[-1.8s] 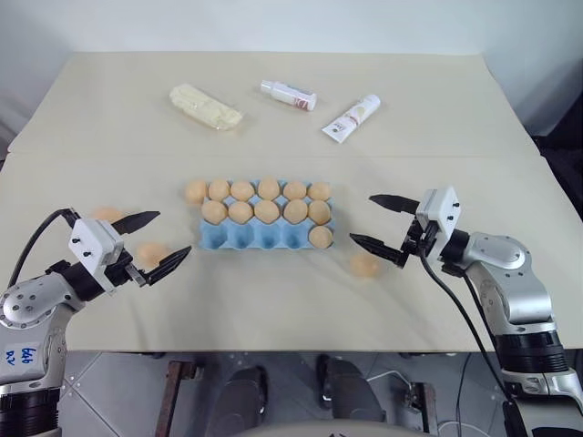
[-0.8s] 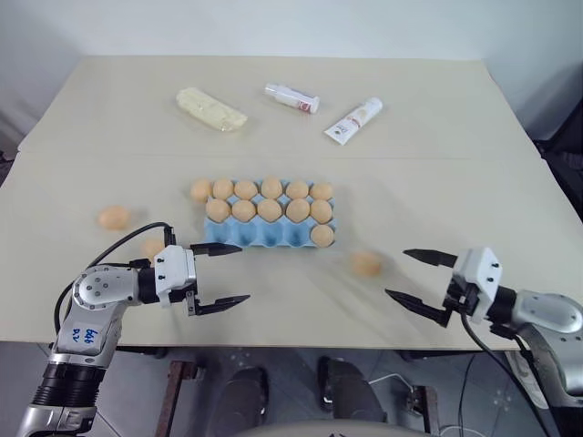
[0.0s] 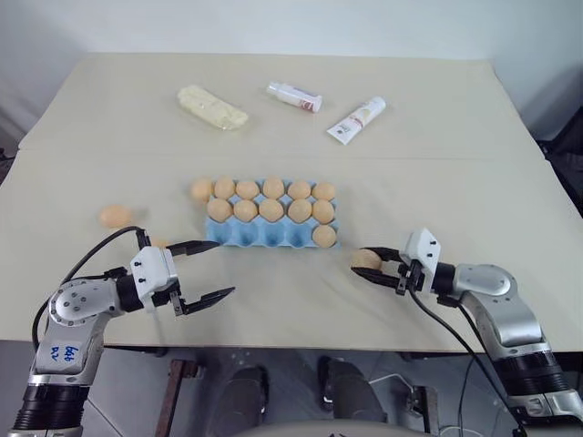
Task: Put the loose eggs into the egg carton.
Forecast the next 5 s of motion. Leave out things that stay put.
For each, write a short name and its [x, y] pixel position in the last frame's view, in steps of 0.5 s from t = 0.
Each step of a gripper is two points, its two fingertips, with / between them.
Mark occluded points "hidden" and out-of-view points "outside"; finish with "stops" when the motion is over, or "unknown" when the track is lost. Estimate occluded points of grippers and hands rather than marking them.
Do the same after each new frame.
brown egg: [366, 261] [330, 248] [294, 234] [296, 234] [293, 234] [293, 234] [300, 234] stops
brown egg: [159, 250] [157, 253] [155, 255] [156, 254] [152, 255] [152, 250] [227, 217] [264, 228] [271, 233] stops
left gripper: [220, 243]/[235, 288] [192, 243]/[215, 282] [163, 242]/[194, 276] [97, 267]/[140, 285] [129, 242]/[169, 258] [142, 238]/[176, 247] [228, 202]/[248, 226] [265, 207]/[280, 243] [205, 212]/[230, 245] [129, 230]/[167, 246] [161, 175]/[198, 188]
right gripper: [361, 249]/[351, 268] [331, 230]/[321, 262] [302, 212]/[291, 256] [320, 232]/[318, 283] [326, 231]/[321, 279] [328, 230]/[321, 275] [369, 226]/[353, 266] [375, 223]/[353, 263] [365, 221]/[345, 262] [348, 216]/[330, 256] [347, 214]/[328, 253]

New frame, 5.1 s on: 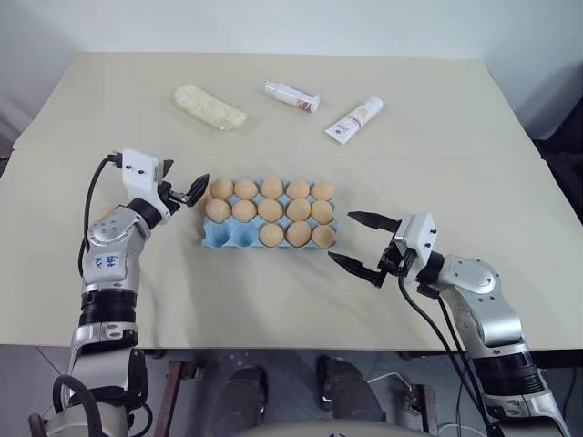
brown egg: [201, 191] [201, 188] [200, 187] [198, 184] [175, 169] [226, 207] [242, 229] stops
left gripper: [173, 160]/[209, 174] [182, 163]/[216, 173] [179, 167]/[213, 177] [183, 176]/[214, 184] [162, 167]/[192, 170] [216, 200]/[240, 216] [220, 199]/[240, 234] [107, 237]/[149, 252] [55, 239]/[104, 239] [86, 214]/[125, 215] [125, 196]/[147, 199]
right gripper: [347, 214]/[328, 252] [350, 213]/[328, 251] [350, 211]/[328, 249] [349, 210]/[328, 249] [350, 214]/[328, 251] [365, 215]/[342, 251] [365, 219]/[344, 257] [334, 214]/[319, 259] [322, 208]/[309, 255] [322, 205]/[309, 252] [325, 203]/[310, 248]

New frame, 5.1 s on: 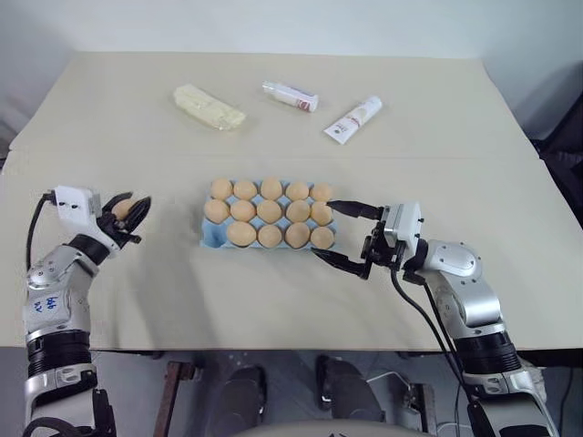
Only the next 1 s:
brown egg: [126, 209] [204, 215] [210, 237]
left gripper: [132, 193]/[150, 197] [220, 194]/[233, 211] [186, 198]/[211, 229]

